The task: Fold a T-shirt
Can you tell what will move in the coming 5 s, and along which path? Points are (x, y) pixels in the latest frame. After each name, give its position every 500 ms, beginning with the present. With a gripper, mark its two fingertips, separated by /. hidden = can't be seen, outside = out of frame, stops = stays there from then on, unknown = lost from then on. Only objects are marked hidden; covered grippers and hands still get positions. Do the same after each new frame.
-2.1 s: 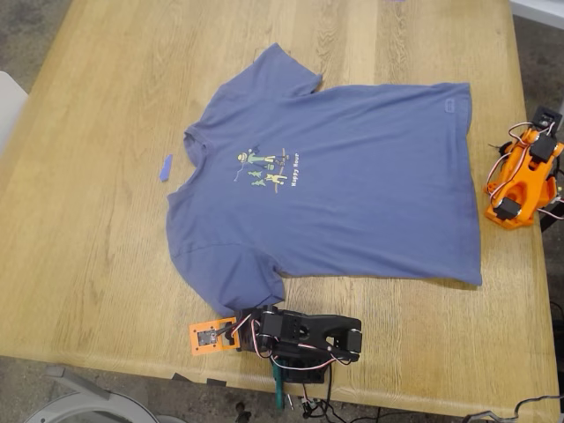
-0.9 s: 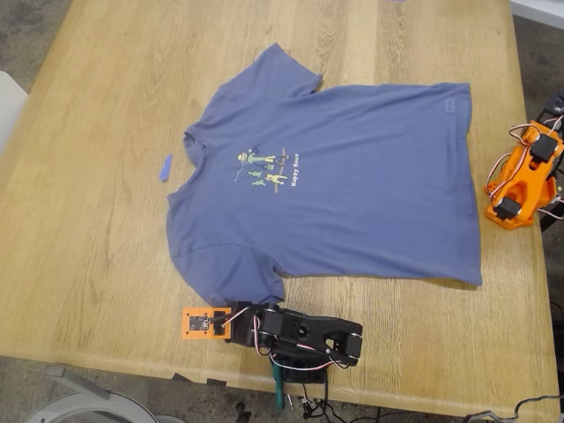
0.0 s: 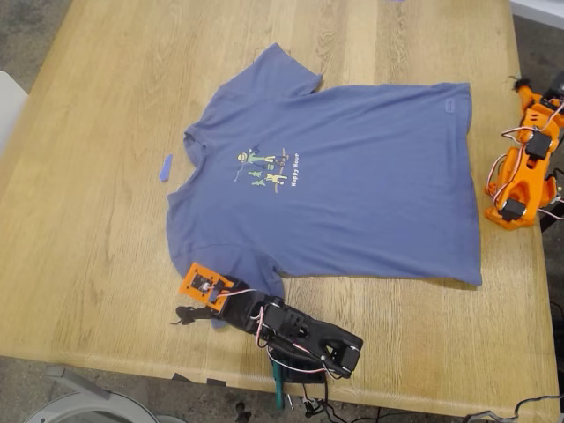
left gripper: (178, 312)/(194, 287) (187, 323)/(205, 275) (192, 320)/(217, 266) (192, 307)/(230, 251) (199, 275)/(247, 227) (200, 243)/(250, 202) (195, 228)/(245, 191) (190, 219)/(238, 185) (180, 220)/(224, 185) (174, 214)/(218, 182) (163, 217)/(205, 185)
right gripper: (520, 83)/(548, 95) (470, 92)/(511, 90) (455, 121)/(485, 104) (454, 152)/(471, 123) (442, 175)/(444, 141) (408, 194)/(403, 162) (387, 210)/(379, 179) (370, 213)/(363, 183) (363, 214)/(357, 185) (356, 218)/(350, 191) (353, 220)/(347, 193)

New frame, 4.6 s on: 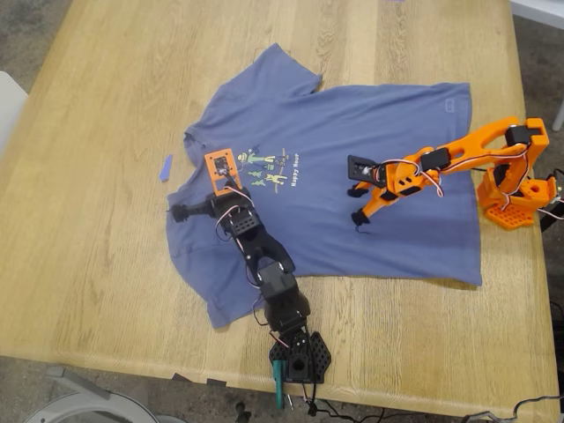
left gripper: (173, 212)/(217, 182) (160, 218)/(202, 185) (152, 226)/(191, 192) (151, 233)/(187, 198) (150, 231)/(186, 198) (156, 225)/(184, 199) (163, 217)/(180, 201) (164, 216)/(175, 205) stops
right gripper: (354, 219)/(348, 192) (353, 220)/(346, 193) (351, 219)/(345, 192) (350, 218)/(345, 191) (347, 218)/(342, 192) (343, 219)/(338, 192) (341, 217)/(337, 191) (341, 216)/(338, 190) (341, 217)/(338, 192) (340, 222)/(337, 197) (336, 227)/(333, 201)

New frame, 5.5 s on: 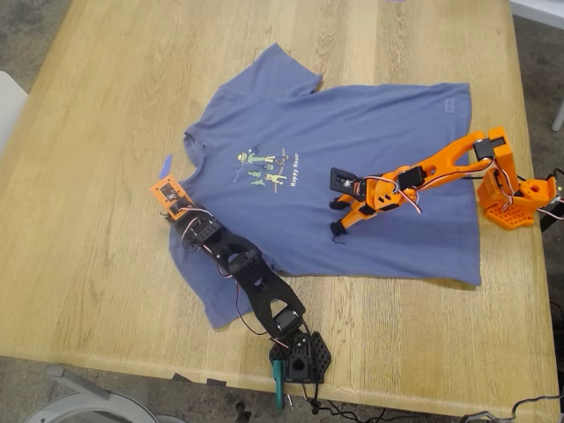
blue T-shirt: (323, 184) (323, 185) (324, 185) (325, 186) (327, 185) (329, 184) (330, 178) (333, 172) (339, 165) (346, 161) (354, 159)
left gripper: (167, 214)/(175, 206) (173, 211)/(180, 203) (186, 205)/(193, 198) (203, 197)/(210, 191) (219, 190)/(226, 186) (234, 183)/(241, 180) (253, 176)/(260, 174) (274, 170)/(281, 168) (298, 166)/(305, 165) (329, 166)/(336, 167) (358, 169)/(365, 171)
right gripper: (333, 230)/(330, 204) (331, 232)/(328, 210) (329, 229)/(327, 216) (329, 225)/(328, 218) (328, 223)/(327, 216) (328, 220)/(326, 213) (329, 202)/(327, 196) (328, 187)/(326, 181) (330, 172)/(328, 166) (338, 157)/(336, 151) (346, 144)/(345, 137)

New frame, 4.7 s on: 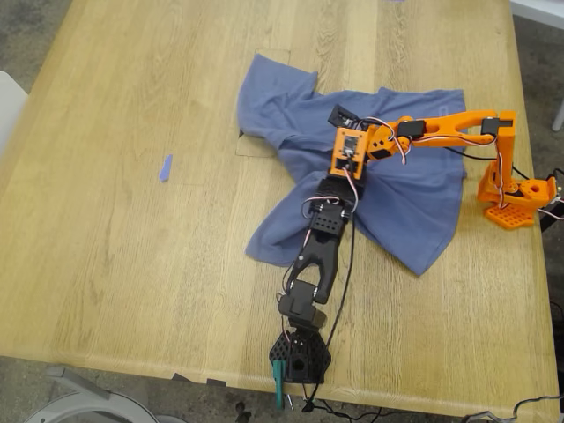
blue T-shirt: (349, 160) (358, 159) (365, 159) (370, 159) (372, 159) stops
left gripper: (342, 167)/(349, 168) (368, 171)/(375, 174) (395, 177)/(402, 181) (414, 183)/(421, 188) (422, 190)/(429, 195) (425, 197)/(432, 202) (425, 204)/(432, 209) (423, 206)/(436, 214) (423, 208)/(458, 232) (420, 206)/(464, 241) (421, 205)/(465, 245)
right gripper: (341, 152)/(340, 145) (349, 138)/(348, 132) (356, 131)/(355, 126) (361, 127)/(360, 121) (362, 126)/(361, 121) (362, 126)/(361, 121) (362, 127)/(361, 122) (363, 127)/(362, 122) (365, 128)/(364, 122) stops

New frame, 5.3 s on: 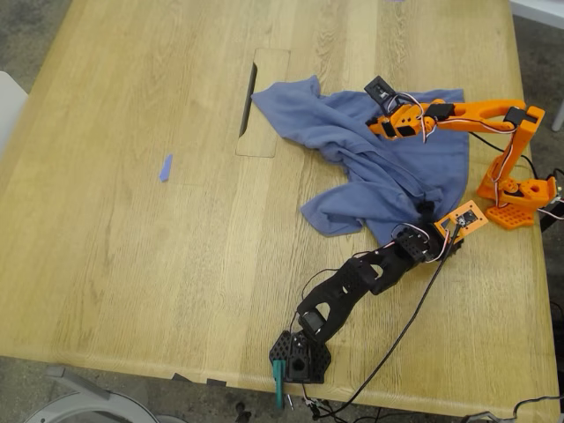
blue T-shirt: (375, 160) (374, 159) (374, 158) (373, 157) (367, 153) (361, 146) (358, 139) (358, 132) (358, 126) (362, 123) (373, 120)
left gripper: (426, 204)/(461, 243) (425, 203)/(448, 226) (425, 200)/(439, 214) (423, 197)/(431, 205) (409, 189)/(417, 196) (396, 176)/(403, 182) (384, 160)/(391, 165) (364, 141)/(372, 146) (351, 126)/(362, 130) (340, 112)/(353, 115) (320, 98)/(337, 101)
right gripper: (368, 128)/(368, 122) (368, 127)/(368, 121) (368, 127)/(368, 121) (367, 126)/(367, 120) (364, 122)/(364, 114) (366, 115)/(367, 107) (371, 105)/(373, 96) (378, 90)/(381, 81) (388, 73)/(392, 63) (401, 49)/(406, 38) (416, 23)/(422, 12)

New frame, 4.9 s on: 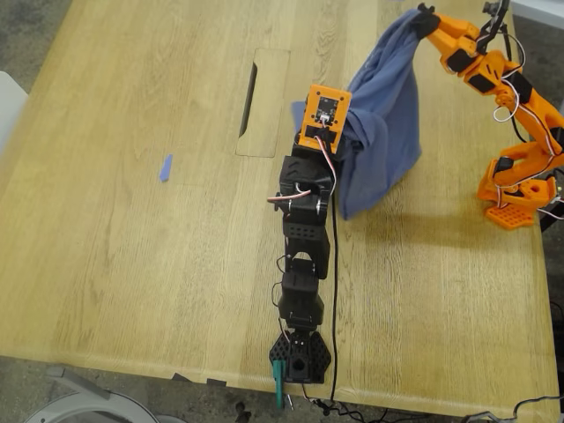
blue T-shirt: (372, 122) (376, 112) (384, 113) (389, 110) (416, 123) (427, 134) (430, 139) (449, 150) (444, 175) (439, 201) (436, 216)
left gripper: (321, 100)/(337, 103) (316, 91)/(337, 95) (315, 81)/(337, 88) (321, 84)/(344, 92) (348, 92)/(373, 104) (368, 105)/(390, 120) (376, 119)/(398, 136) (397, 146)/(416, 165) (410, 179)/(425, 200) (424, 212)/(435, 235) (433, 232)/(441, 256)
right gripper: (413, 26)/(420, 14) (428, 13)/(434, 2) (441, 11)/(445, 0) (458, 9)/(462, 0) (493, 11)/(498, 0) (510, 19)/(516, 6) (515, 23)/(521, 10) (526, 34)/(531, 20) (515, 63)/(519, 49) (504, 92)/(506, 79) (497, 109)/(499, 96)

